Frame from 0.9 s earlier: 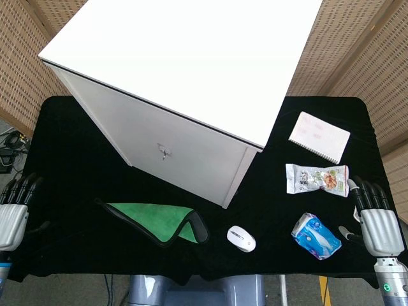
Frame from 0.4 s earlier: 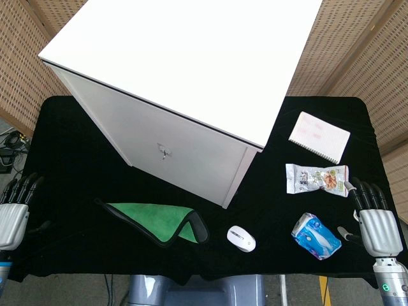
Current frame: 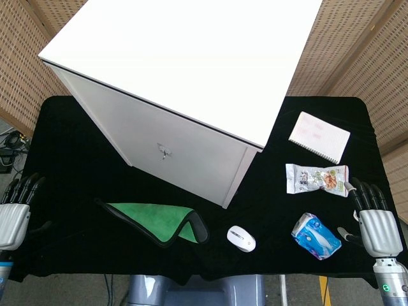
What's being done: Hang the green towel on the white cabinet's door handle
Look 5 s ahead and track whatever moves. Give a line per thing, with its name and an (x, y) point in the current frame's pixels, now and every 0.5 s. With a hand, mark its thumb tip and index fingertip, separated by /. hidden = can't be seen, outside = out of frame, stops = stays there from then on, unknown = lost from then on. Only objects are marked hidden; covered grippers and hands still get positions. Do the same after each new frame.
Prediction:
green towel with black trim: (163, 221) (163, 221) (163, 221) (163, 221) (164, 222) (164, 219) (155, 215) (158, 211) (178, 210) (189, 210) (193, 209)
left robot hand: (52, 222)/(45, 178) (76, 222)/(79, 196) (99, 218)/(102, 200) (119, 214)/(125, 203) (123, 213)/(129, 206) (126, 202)/(131, 194) (134, 204)/(139, 197) (152, 203)/(157, 197) (177, 204)/(182, 198) (192, 204)/(196, 198) (196, 202)/(201, 195)

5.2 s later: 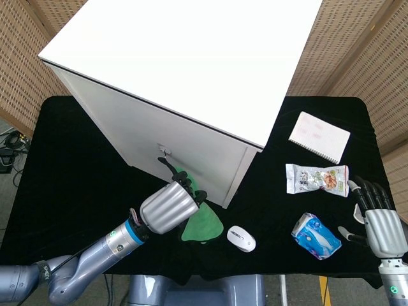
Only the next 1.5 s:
green towel with black trim: (194, 209) (190, 206) (186, 200) (182, 193)
left robot hand: (198, 201)/(202, 194) (194, 199)/(198, 193) (197, 201)/(205, 177) (140, 208)/(150, 189)

